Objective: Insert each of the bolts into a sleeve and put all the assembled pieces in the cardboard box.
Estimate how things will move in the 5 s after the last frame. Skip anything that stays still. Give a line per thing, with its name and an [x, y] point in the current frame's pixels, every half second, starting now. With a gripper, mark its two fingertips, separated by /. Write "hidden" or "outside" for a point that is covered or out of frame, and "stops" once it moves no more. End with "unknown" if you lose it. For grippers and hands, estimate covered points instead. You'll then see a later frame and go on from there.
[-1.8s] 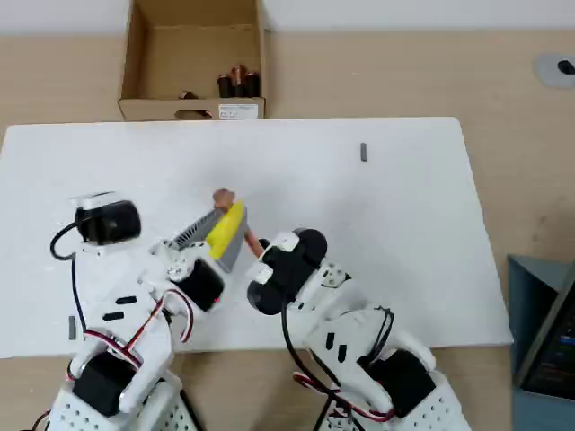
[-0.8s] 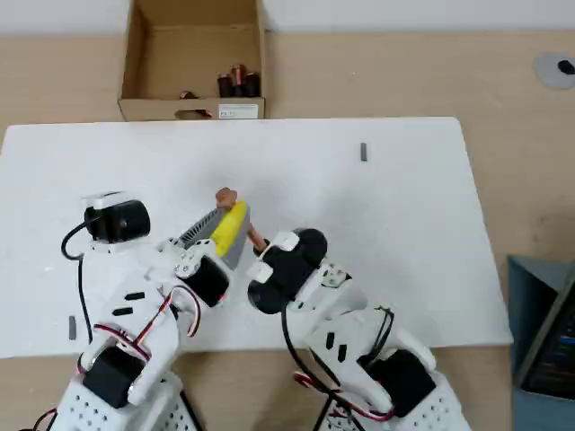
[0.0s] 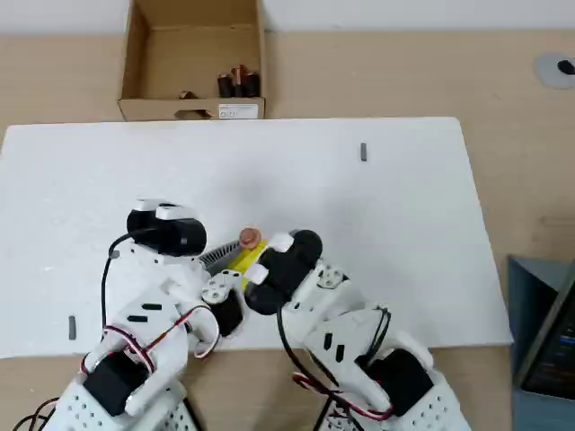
copper bolt: [264, 258] [271, 265] [277, 262] [293, 249] [315, 226] hidden hidden hidden hidden [235, 73] [235, 73]
left gripper: [246, 242]/[267, 241] [243, 251]/[278, 269] [195, 226]/[236, 230] [144, 224]/[152, 222] [139, 239]/[147, 238] stops
right gripper: [261, 268]/[279, 254] [262, 267]/[280, 253] [266, 265]/[284, 252] [284, 253]/[303, 241] [301, 215]/[321, 204] [267, 121]/[285, 112] [248, 84]/[264, 75] [238, 85]/[253, 75] [230, 85]/[245, 73] [232, 82]/[253, 64] [256, 76]/[278, 58]

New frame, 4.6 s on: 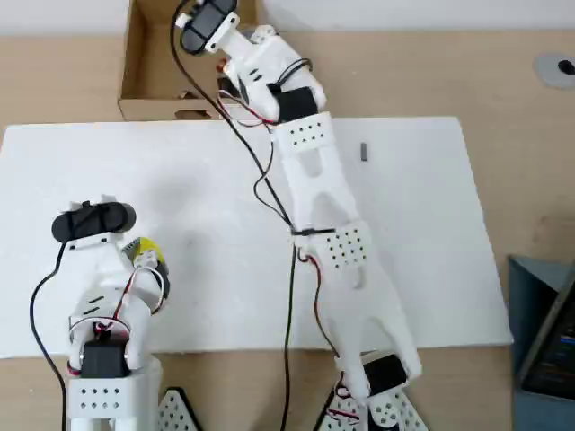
right gripper: [233, 82]/[255, 62] [262, 74]/[284, 57] [291, 67]/[313, 53] [333, 75]/[354, 65] [383, 93]/[404, 89] [407, 121]/[426, 120] [394, 173]/[411, 172] [376, 222]/[390, 220] [363, 244]/[375, 241] [357, 248]/[369, 245] [357, 249]/[368, 246]

